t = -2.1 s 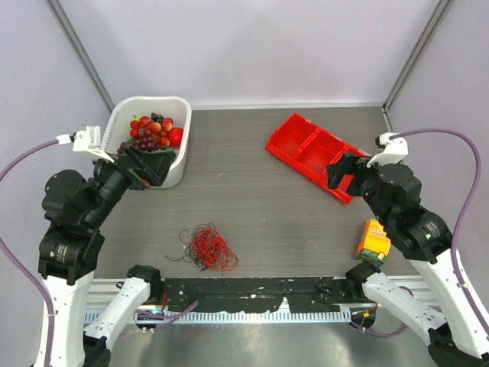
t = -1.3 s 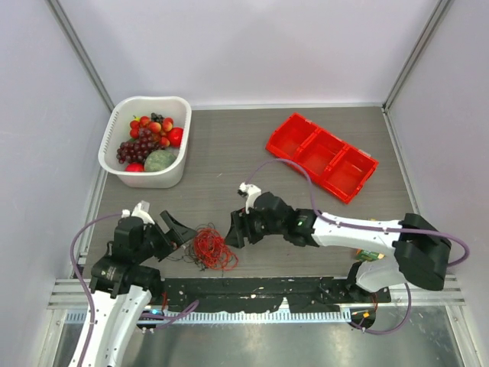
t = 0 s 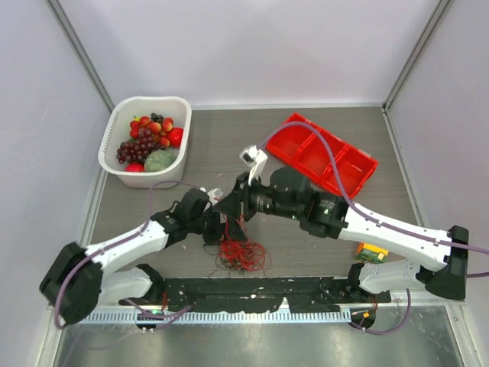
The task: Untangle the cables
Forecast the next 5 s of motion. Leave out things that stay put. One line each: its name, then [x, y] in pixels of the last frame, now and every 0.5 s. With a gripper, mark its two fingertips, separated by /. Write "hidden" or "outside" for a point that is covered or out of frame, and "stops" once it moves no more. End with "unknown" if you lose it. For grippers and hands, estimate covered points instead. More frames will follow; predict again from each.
tangle of red and black cables: [241, 253] [226, 222] [216, 218] [217, 220] [218, 220] [213, 216] [204, 211] stops
thin red cable: [238, 243] [233, 186] [232, 186] [236, 200] [233, 193] [266, 156] [310, 118] [256, 149] [312, 163] [336, 130] [354, 132]
thicker red cable: [242, 253] [228, 220] [219, 217] [221, 220] [222, 220] [217, 217] [207, 211] [206, 210] stops
robot's left gripper: [227, 242]/[245, 237] [216, 211]/[232, 202] [205, 205]/[222, 194] [202, 199]/[217, 195] [209, 221]/[226, 217] [205, 214]/[223, 203] [195, 211]/[213, 201] [199, 202]/[214, 200] [199, 210]/[212, 210] [198, 212]/[211, 215] [198, 212]/[211, 215]
robot's right gripper: [215, 205]/[215, 205] [239, 127]/[239, 127] [244, 137]/[244, 136] [232, 186]/[232, 186] [236, 157]/[236, 157] [240, 132]/[240, 132] [323, 114]/[323, 114] [282, 140]/[283, 140] [314, 94]/[314, 94] [353, 85]/[353, 85] [369, 81]/[369, 81]

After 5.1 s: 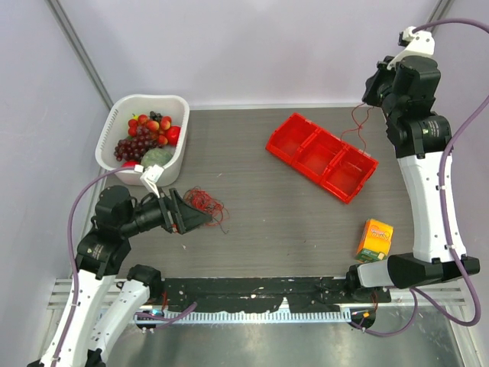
thin red cable: [356, 133] [352, 134] [356, 135] [359, 148] [355, 160] [349, 171] [349, 170] [360, 152] [361, 153] [346, 175] [345, 179]
robot's right gripper: [369, 82]/[369, 82] [369, 89]/[369, 89] [373, 89]/[373, 89] [373, 107]/[373, 107] [380, 124]/[381, 124] [347, 140]/[347, 140] [366, 162]/[366, 162] [382, 105]/[382, 106] [386, 108]/[386, 108] [353, 150]/[353, 150] [350, 165]/[350, 165]

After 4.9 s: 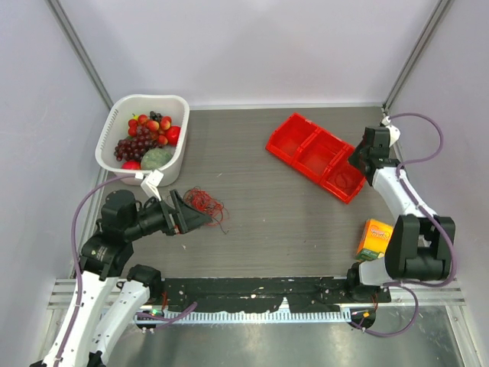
robot's left gripper: [196, 219]/[210, 216] [195, 219]/[211, 216] [180, 219]/[201, 209] [188, 214]/[206, 204] [193, 217]/[210, 209] [192, 217]/[209, 210] [191, 217]/[208, 210] [191, 217]/[208, 211] [183, 218]/[203, 209] [181, 214]/[200, 204] [160, 206]/[183, 193]
robot's right gripper: [354, 160]/[354, 160] [346, 163]/[349, 165] [347, 153]/[364, 162] [352, 160]/[362, 166] [342, 178]/[352, 184] [344, 178]/[344, 178] [350, 167]/[350, 167] [344, 169]/[345, 169] [346, 163]/[362, 171] [311, 161]/[329, 164] [224, 225]/[235, 220]

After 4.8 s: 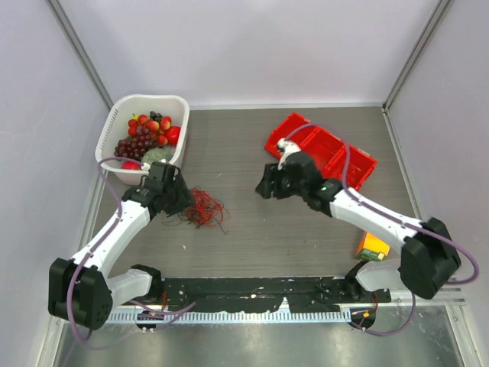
tangle of red and black cables: [204, 207] [201, 207] [193, 209] [181, 221] [217, 227] [223, 228] [222, 229] [224, 231] [225, 230] [224, 225] [218, 221]
thicker red cable: [205, 206] [202, 206] [194, 208] [180, 221] [218, 227] [224, 228] [224, 229] [225, 230] [228, 225] [235, 207] [266, 162]
robot's left gripper: [180, 209]/[193, 202] [159, 206]/[181, 194] [172, 186]/[173, 185] [180, 163]/[181, 163] [208, 181]/[208, 181] [196, 221]/[196, 220] [185, 220]/[203, 209] [208, 220]/[227, 214] [206, 225]/[225, 220] [210, 224]/[224, 220] [205, 225]/[219, 221]
robot's right gripper: [257, 190]/[270, 188] [216, 226]/[227, 222] [211, 220]/[224, 214] [199, 204]/[208, 203] [255, 207]/[272, 203] [243, 231]/[255, 226] [235, 213]/[247, 207] [231, 221]/[236, 217] [231, 221]/[231, 221] [247, 173]/[247, 173] [318, 113]/[318, 113]

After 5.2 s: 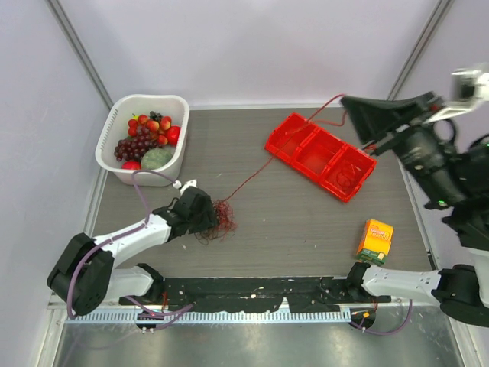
thicker red cable: [280, 150] [392, 111] [344, 170] [288, 189] [277, 208] [273, 221] [269, 223] [267, 224] stops
robot's left gripper: [202, 225]/[216, 221] [192, 229]/[209, 223] [185, 205]/[210, 199] [175, 200]/[201, 196] [180, 207]/[205, 203] [210, 220]/[227, 216] [222, 222]/[238, 218] [231, 224]/[247, 222] [237, 224]/[254, 222] [233, 220]/[249, 220] [224, 221]/[240, 222]
robot's right gripper: [347, 95]/[347, 95] [440, 88]/[440, 88] [325, 147]/[325, 147] [289, 136]/[289, 136] [298, 173]/[298, 173] [279, 216]/[279, 216] [282, 227]/[286, 226] [282, 228]/[303, 226] [288, 225]/[306, 231] [285, 234]/[293, 237] [285, 235]/[285, 235]

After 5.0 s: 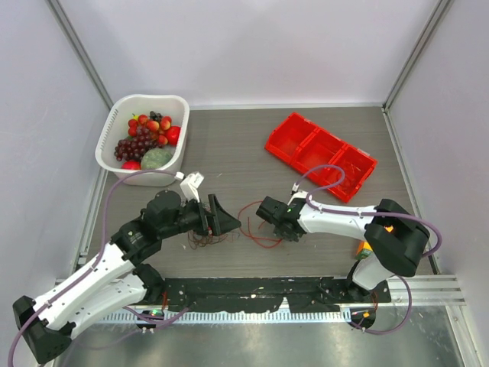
thicker red cable: [264, 224] [265, 224] [265, 224] [263, 224] [255, 228] [272, 218] [305, 196] [330, 139] [356, 105] [378, 93] [367, 112]
robot's left gripper: [224, 221]/[240, 222] [218, 223]/[235, 226] [217, 223]/[234, 226] [215, 223]/[232, 226] [212, 225]/[230, 227] [211, 225]/[230, 228] [211, 224]/[230, 226] [211, 222]/[230, 225] [213, 217]/[234, 221] stops
robot's right gripper: [285, 235]/[285, 235] [291, 207]/[293, 208] [281, 234]/[295, 240] [278, 239]/[285, 242] [274, 242]/[274, 242] [296, 209]/[296, 209] [329, 146]/[329, 146] [377, 79]/[377, 79] [412, 37]/[412, 37] [439, 26]/[439, 26] [432, 36]/[432, 36]

